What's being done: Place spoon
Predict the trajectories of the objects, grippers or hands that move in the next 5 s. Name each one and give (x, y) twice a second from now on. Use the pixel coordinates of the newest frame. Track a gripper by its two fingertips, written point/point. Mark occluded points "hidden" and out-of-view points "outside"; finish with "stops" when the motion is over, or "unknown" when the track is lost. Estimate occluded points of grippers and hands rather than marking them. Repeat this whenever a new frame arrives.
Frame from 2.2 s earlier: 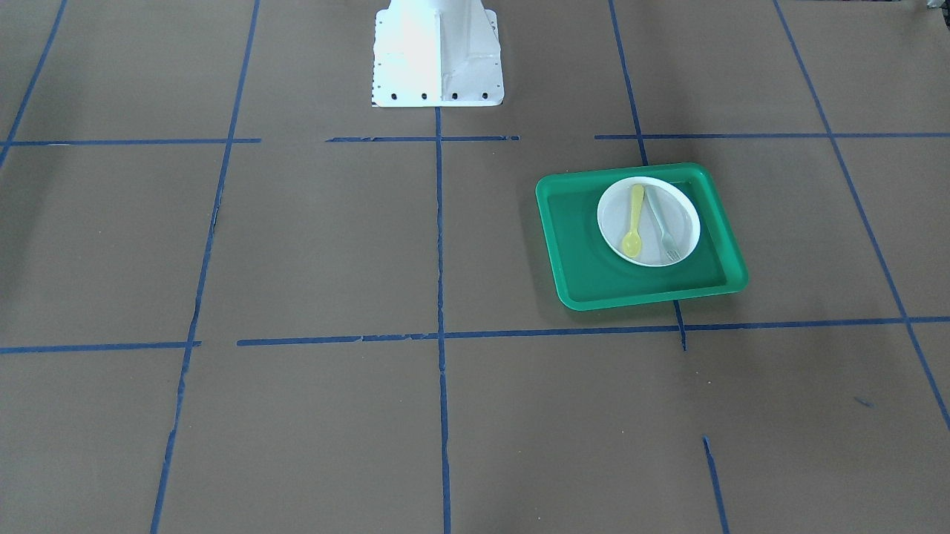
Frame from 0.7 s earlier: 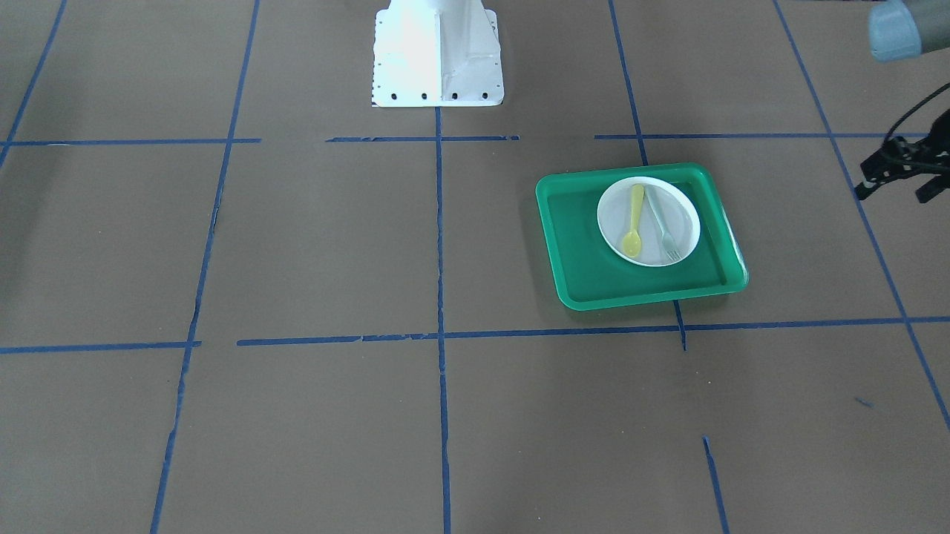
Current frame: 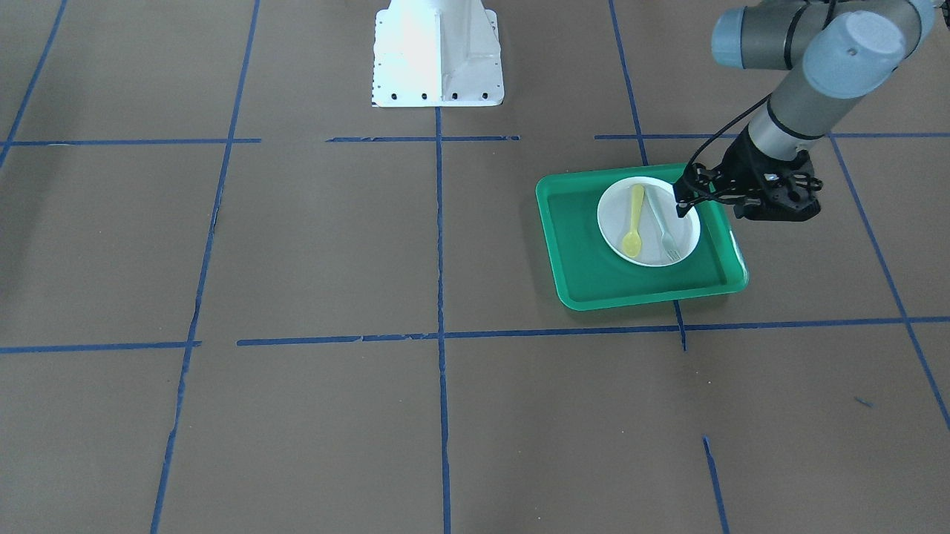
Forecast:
yellow plastic spoon: (634, 221) (634, 221) (634, 221) (634, 221) (634, 221) (634, 221) (633, 221) (637, 219) (651, 215) (663, 211) (627, 221)
black robot gripper: (681, 215)/(741, 217) (661, 221)/(712, 223) (640, 227)/(683, 230) (622, 233)/(657, 235) (619, 230)/(650, 233) (621, 228)/(648, 231) (626, 228)/(643, 230) (634, 225)/(644, 226) (646, 218)/(657, 220) (657, 213)/(669, 214) (622, 226)/(634, 227)

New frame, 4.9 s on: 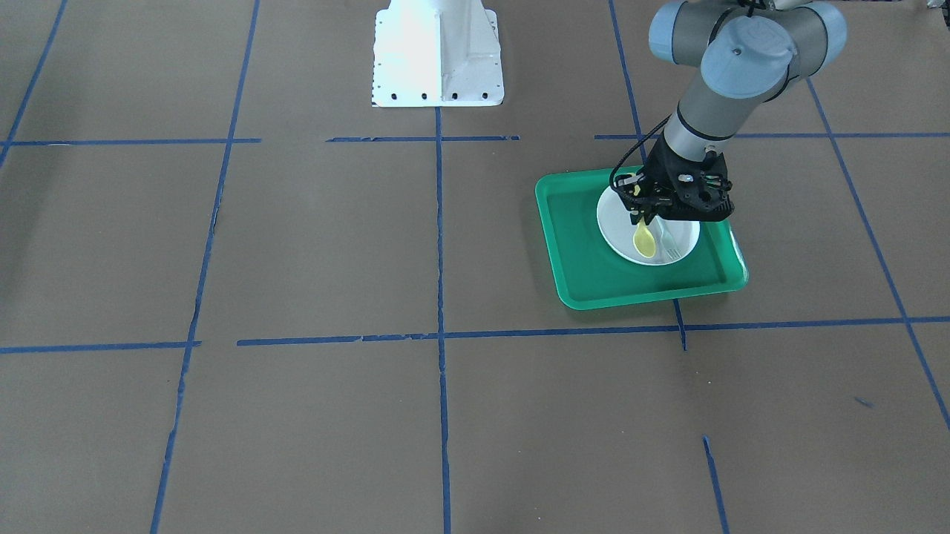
yellow plastic spoon: (641, 218) (589, 230) (580, 233) stops
black robot gripper: (635, 223)/(647, 224) (584, 234)/(596, 236) (575, 237)/(587, 239) (574, 238)/(586, 239) (574, 236)/(593, 238) (576, 231)/(605, 234) (615, 226)/(678, 233) outside outside outside outside

